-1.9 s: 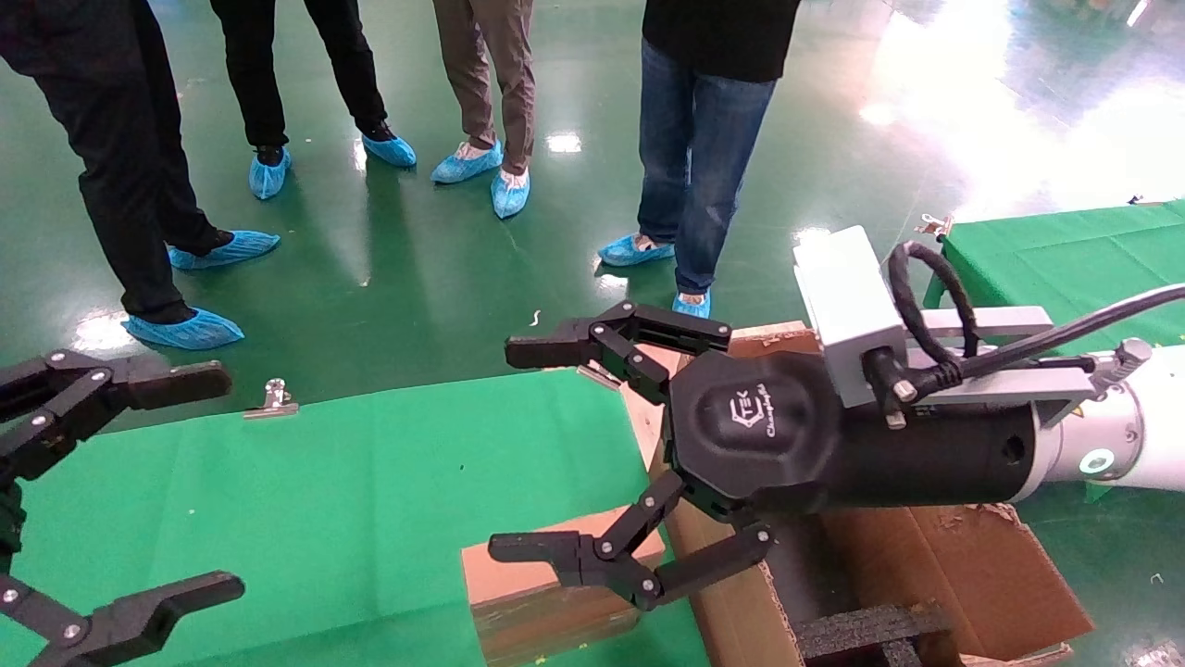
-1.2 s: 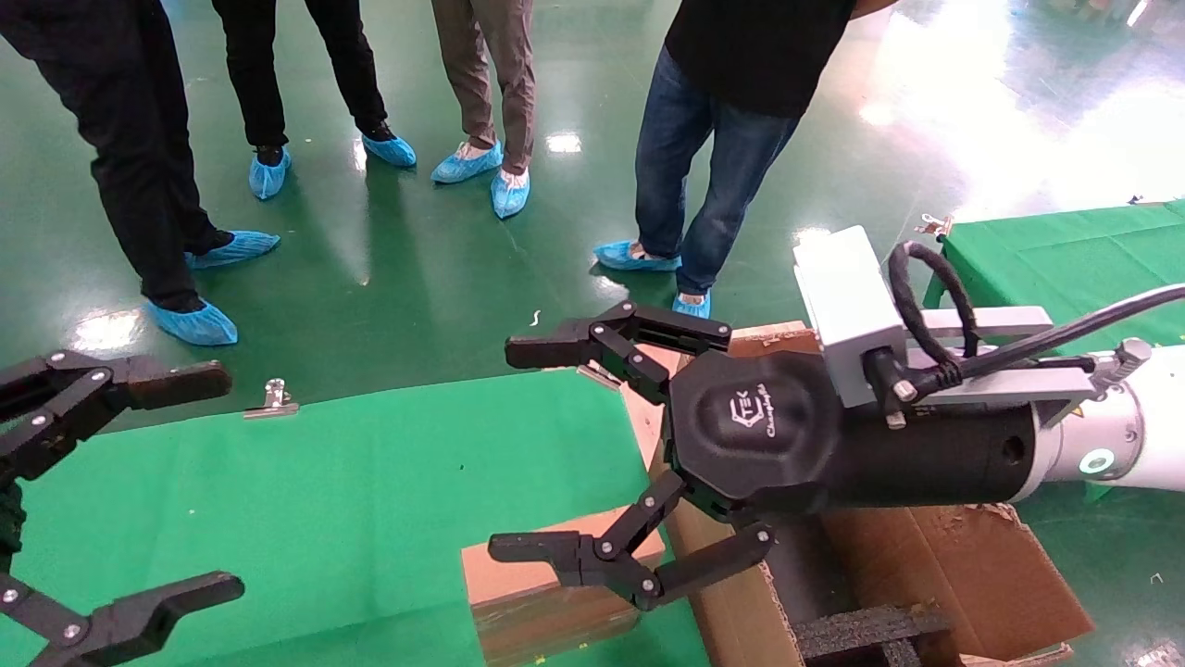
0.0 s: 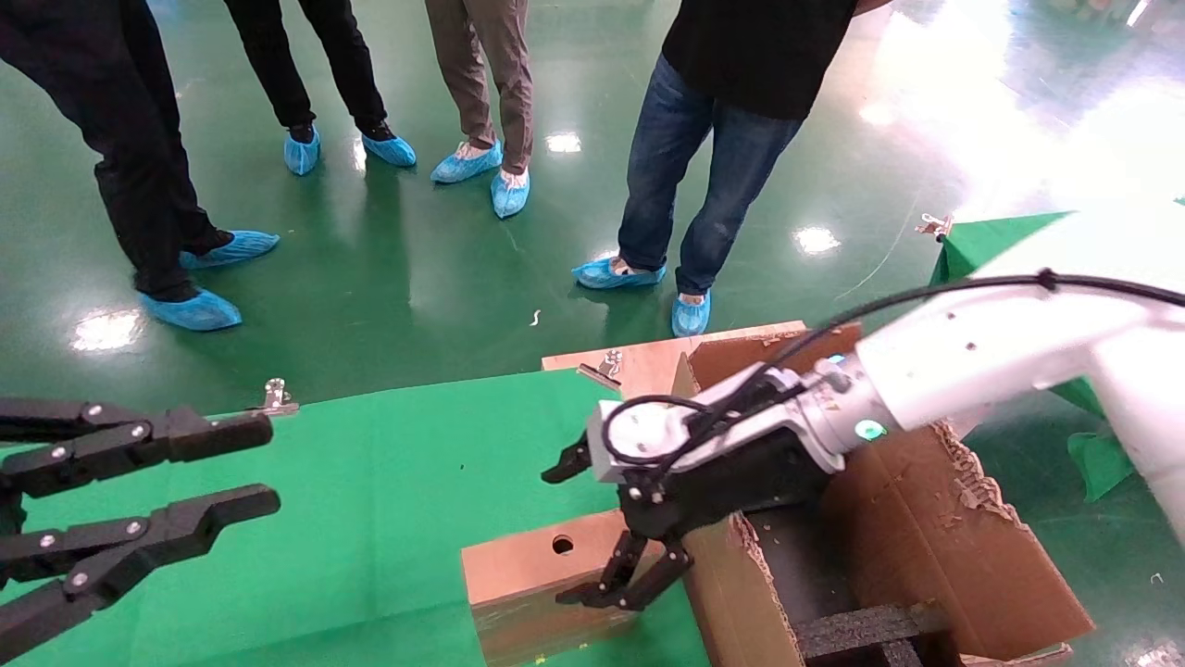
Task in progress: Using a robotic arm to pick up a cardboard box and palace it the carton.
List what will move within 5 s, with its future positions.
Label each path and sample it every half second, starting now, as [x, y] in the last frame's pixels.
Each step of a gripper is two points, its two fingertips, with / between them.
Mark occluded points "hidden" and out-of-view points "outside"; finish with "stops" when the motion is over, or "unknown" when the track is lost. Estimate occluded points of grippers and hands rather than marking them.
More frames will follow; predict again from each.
small brown cardboard box: [563, 589] [563, 589] [563, 589] [563, 588] [564, 586] [568, 570] [615, 461] [673, 330] [780, 324] [920, 400] [902, 393]
robot's left gripper: [132, 532]/[127, 456] [137, 501]/[136, 482] [138, 497]/[137, 485] [136, 516]/[132, 468] [119, 563]/[112, 436] [96, 600]/[89, 417] [89, 608]/[83, 413] stops
robot's right gripper: [561, 590]/[546, 494] [581, 591]/[555, 506] [595, 589]/[563, 508] [590, 587]/[562, 513] [580, 578]/[562, 530] [571, 535]/[564, 513] [581, 351]/[578, 333] [657, 259]/[656, 242] [852, 280]/[854, 264] [920, 356]/[922, 341] [919, 368]/[922, 354]

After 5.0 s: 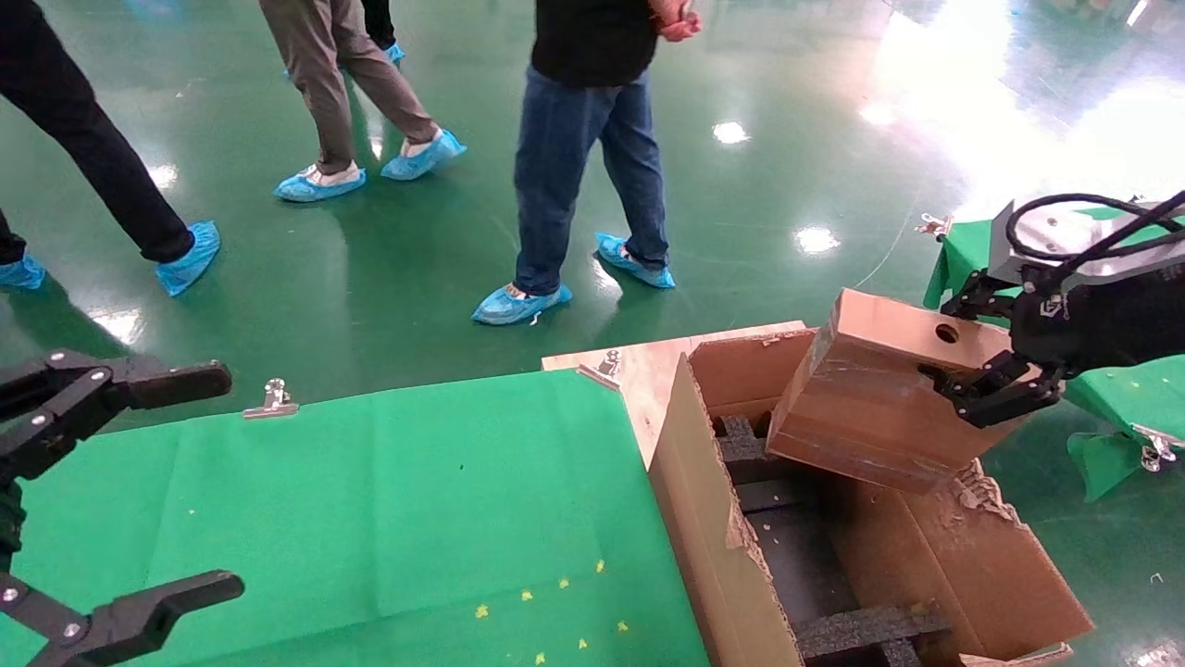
small brown cardboard box: [902, 393] [931, 432] [946, 455] [944, 467] [926, 480] [911, 491] [900, 507] [889, 523] [881, 530] [880, 531] [871, 537]
robot's right gripper: [919, 368]/[922, 354] [943, 399]/[952, 389] [960, 418]/[972, 414] [962, 427]/[976, 424] [944, 444]/[957, 441] [922, 462]/[934, 460] [905, 488]/[916, 485] [891, 513]/[902, 510] [880, 520]/[891, 516] [880, 506]/[899, 499] [859, 443]/[901, 429]

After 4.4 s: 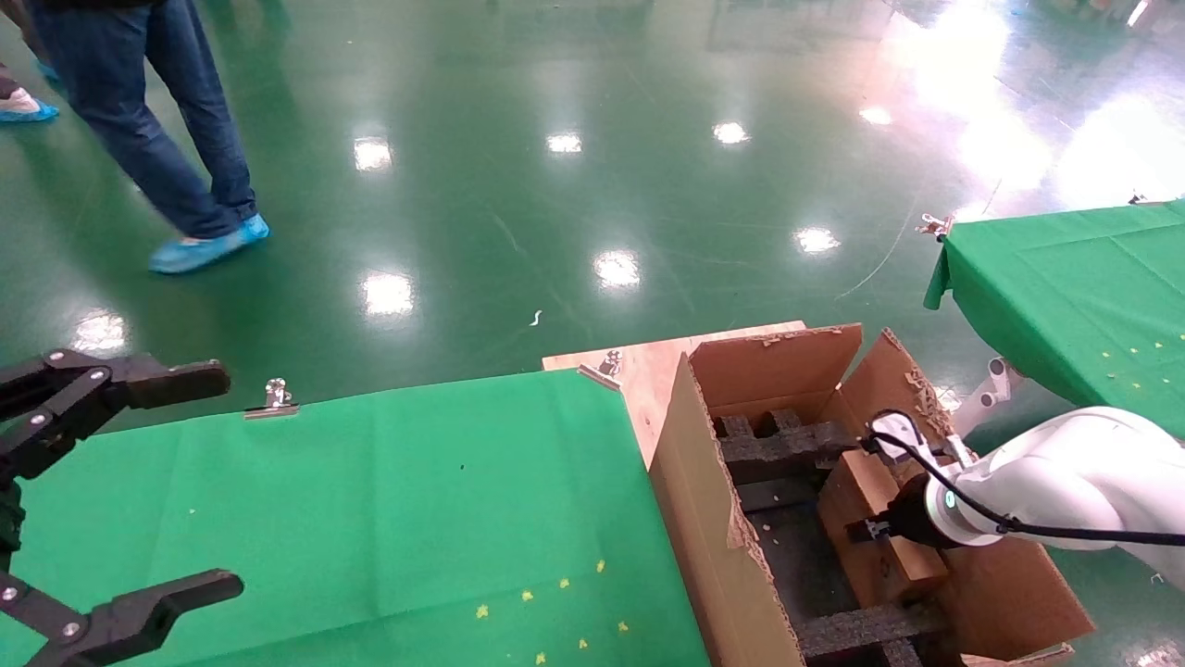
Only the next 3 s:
small brown cardboard box: [881, 530] [873, 536] [864, 542] stops
robot's right gripper: [880, 510]/[896, 504] [867, 467]/[905, 454] [799, 312]/[856, 290] [718, 208]/[782, 180] [695, 236]/[756, 206] [627, 317]/[678, 276] [557, 395]/[597, 332]

